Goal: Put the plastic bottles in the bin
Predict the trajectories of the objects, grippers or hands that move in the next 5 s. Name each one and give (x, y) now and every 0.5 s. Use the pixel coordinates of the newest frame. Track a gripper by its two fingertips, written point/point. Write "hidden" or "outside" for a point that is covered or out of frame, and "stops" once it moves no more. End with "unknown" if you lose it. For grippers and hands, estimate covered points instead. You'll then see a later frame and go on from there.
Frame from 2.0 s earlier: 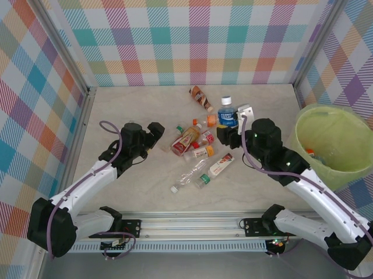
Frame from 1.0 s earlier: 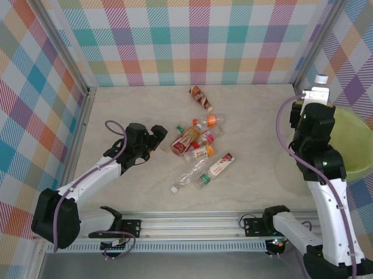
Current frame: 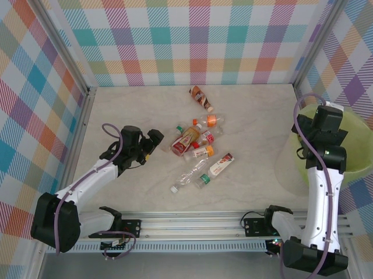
green-banded bottle with red and white label: (215, 170) (215, 170) (215, 170) (215, 170) (215, 170) (215, 170) (223, 177) (227, 177) (231, 170) (235, 152) (245, 132)
clear bottle with yellow and white label: (200, 153) (200, 153) (200, 153) (200, 153) (200, 153) (200, 153) (201, 154) (203, 158) stops
robot's left gripper: (149, 152)/(161, 137) (149, 154)/(161, 139) (148, 156)/(159, 141) (152, 156)/(163, 141) (155, 160)/(166, 147) (156, 168)/(168, 154) (154, 171)/(166, 157) (154, 172)/(167, 158) (154, 173)/(167, 159) (154, 171)/(167, 158) (161, 159)/(176, 152)
robot's right gripper: (306, 121)/(333, 131) (293, 120)/(319, 130) (257, 113)/(277, 115) (208, 138)/(229, 133) (217, 156)/(237, 163) (217, 159)/(233, 171) (223, 167)/(232, 177) (228, 168)/(236, 177) (234, 167)/(241, 175) (228, 155)/(236, 161) (237, 121)/(249, 123)

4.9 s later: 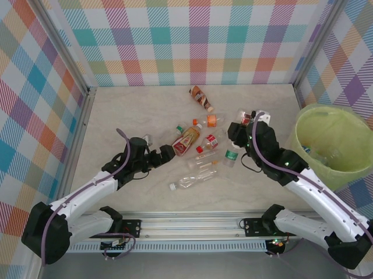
green-banded bottle with red and white label: (238, 137) (276, 110) (325, 101) (348, 109) hidden hidden hidden hidden hidden hidden (322, 155)
clear unlabelled bottle with white cap: (194, 179) (194, 179) (194, 179) (194, 179) (194, 179) (194, 179) (194, 179) (194, 179) (196, 177) (198, 170) (199, 160)
robot's left gripper: (159, 160)/(173, 152) (163, 157)/(178, 151) (163, 157)/(178, 150) (163, 157)/(178, 151) (162, 157)/(177, 151) (163, 164)/(180, 162) (173, 175)/(189, 186) (175, 176)/(189, 189) (180, 179)/(188, 187) (184, 180)/(192, 188) (184, 166)/(193, 172)
robot's right gripper: (233, 125)/(244, 128) (260, 99)/(275, 100) (328, 90)/(344, 96) (344, 107)/(359, 114) (336, 116)/(362, 125) (330, 119)/(359, 129) (296, 109)/(323, 119) (247, 118)/(267, 120) (243, 122)/(263, 123) (238, 123)/(256, 125) (233, 126)/(250, 128)

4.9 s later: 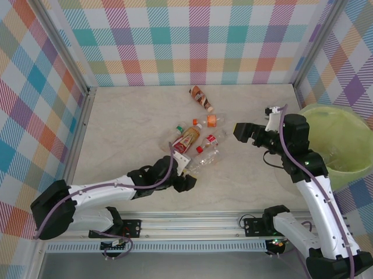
clear unlabelled bottle with white cap: (200, 163) (193, 148) (185, 133) (187, 134) (189, 134) (196, 138) (210, 136) (239, 121) (278, 104) (309, 99) (333, 103)
robot's left gripper: (186, 171)/(194, 178) (175, 151)/(183, 153) (183, 152)/(188, 152) (186, 151)/(190, 151) (189, 150)/(193, 150) (184, 148)/(192, 147) (171, 147)/(182, 145) (162, 150)/(175, 145) (159, 151)/(172, 145) stops
robot's right gripper: (235, 126)/(252, 128) (218, 128)/(232, 128) (184, 136)/(197, 131) (178, 124)/(189, 120) (183, 122)/(189, 120) (188, 125)/(195, 123) (202, 122)/(211, 120) (231, 110)/(243, 106) (265, 95)/(281, 92) (318, 87)/(335, 89) (328, 103)/(344, 106)

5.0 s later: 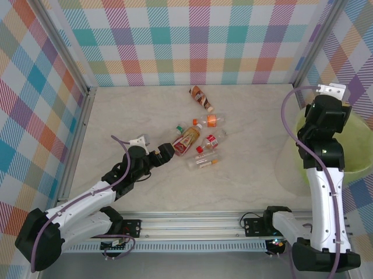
clear unlabelled bottle with white cap: (333, 103) hidden hidden hidden hidden hidden hidden hidden hidden hidden (322, 152)
green-banded bottle with pale floral label: (174, 137) (174, 137) (174, 137) (174, 137) (174, 137) (173, 136) (171, 135) (171, 134) (169, 134) (167, 130) (174, 125)
robot's left gripper: (157, 153)/(171, 146) (157, 155)/(172, 148) (155, 151)/(171, 144) (153, 141)/(172, 139) (157, 141)/(174, 142) (158, 143)/(173, 143) (152, 151)/(166, 151) (150, 137)/(168, 142) (159, 136)/(171, 142) (156, 140)/(166, 143) (164, 131)/(174, 133)
robot's right gripper: (328, 103)/(343, 106) (327, 117)/(357, 125) (319, 119)/(349, 130) (293, 115)/(320, 126) (259, 124)/(275, 131) (257, 123)/(272, 129) (256, 121)/(270, 127) (256, 122)/(270, 127) (256, 123)/(271, 128) (238, 129)/(251, 130) (205, 131)/(221, 129)

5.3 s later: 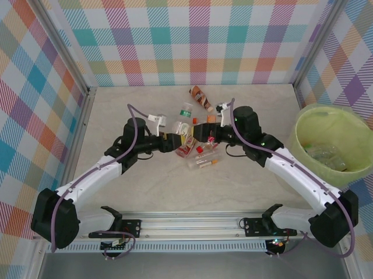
green-banded bottle with pale floral label: (182, 125) (191, 130) (200, 134) (214, 136) (245, 130) (291, 117) (317, 104) hidden hidden hidden hidden
robot's left gripper: (177, 137)/(184, 139) (191, 143)/(196, 146) (195, 143)/(199, 146) (186, 136)/(197, 141) (179, 135)/(193, 137) (178, 136)/(193, 137) (179, 138)/(194, 138) (176, 140)/(191, 140) (167, 140)/(184, 139) (164, 141)/(180, 137) (161, 142)/(176, 136)
robot's right gripper: (193, 129)/(208, 128) (191, 116)/(204, 117) (199, 115)/(205, 116) (213, 117)/(220, 118) (241, 114)/(250, 114) (285, 100)/(298, 100) (332, 86)/(349, 90) (336, 101)/(349, 106) (335, 118)/(360, 128) (319, 117)/(349, 129) (261, 106)/(281, 111)

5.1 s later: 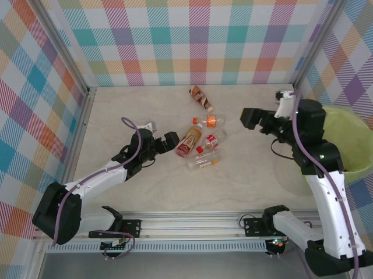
clear bottle with yellow and white label: (205, 160) (205, 160) (205, 160) (207, 165) (210, 170) (215, 163) (220, 152) (232, 132) (258, 110) (311, 91) (343, 101)
robot's left gripper: (160, 142)/(176, 136) (156, 146)/(171, 138) (153, 147)/(169, 139) (153, 149)/(168, 141) (151, 149)/(166, 141) (151, 149)/(166, 141) (152, 150)/(167, 142) stops
robot's right gripper: (244, 110)/(263, 112) (203, 126)/(224, 127) (199, 146)/(220, 151) (199, 156)/(216, 167) (206, 163)/(216, 170) (209, 158)/(219, 163) (211, 146)/(222, 149) (216, 130)/(229, 130) (242, 106)/(258, 106) (304, 88)/(323, 91) (337, 109)/(355, 113)

